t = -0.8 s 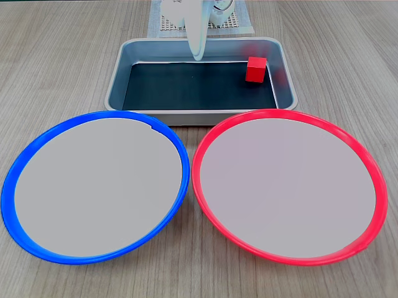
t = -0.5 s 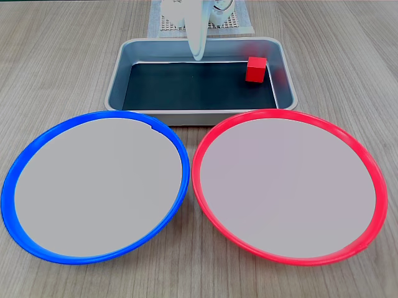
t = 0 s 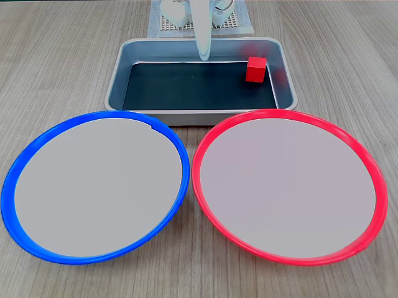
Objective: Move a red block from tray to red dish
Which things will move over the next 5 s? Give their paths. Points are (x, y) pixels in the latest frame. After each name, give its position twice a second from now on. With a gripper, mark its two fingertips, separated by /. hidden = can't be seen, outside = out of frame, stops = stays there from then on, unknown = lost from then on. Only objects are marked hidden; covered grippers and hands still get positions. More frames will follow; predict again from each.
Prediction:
red block: (256, 70) (256, 70) (256, 70) (256, 70) (256, 70) (256, 72) (279, 66) (283, 113) (282, 174) (292, 203) (300, 206)
white robot gripper: (203, 54)/(205, 60) (220, 40)/(229, 37) (254, 43)/(254, 34) (245, 59)/(249, 46) (250, 73)/(252, 59) (254, 78)/(255, 65) (272, 72)/(283, 61) (259, 102)/(292, 94) (237, 142)/(295, 137) outside (213, 17)/(215, 21)

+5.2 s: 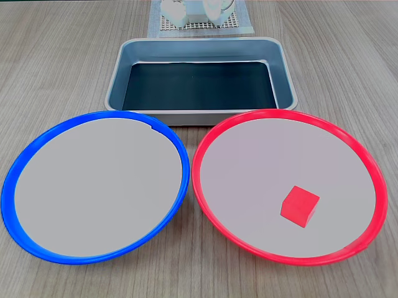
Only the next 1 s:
white robot gripper: (213, 17)/(215, 21) (200, 54)/(200, 59) (196, 54)/(197, 60)

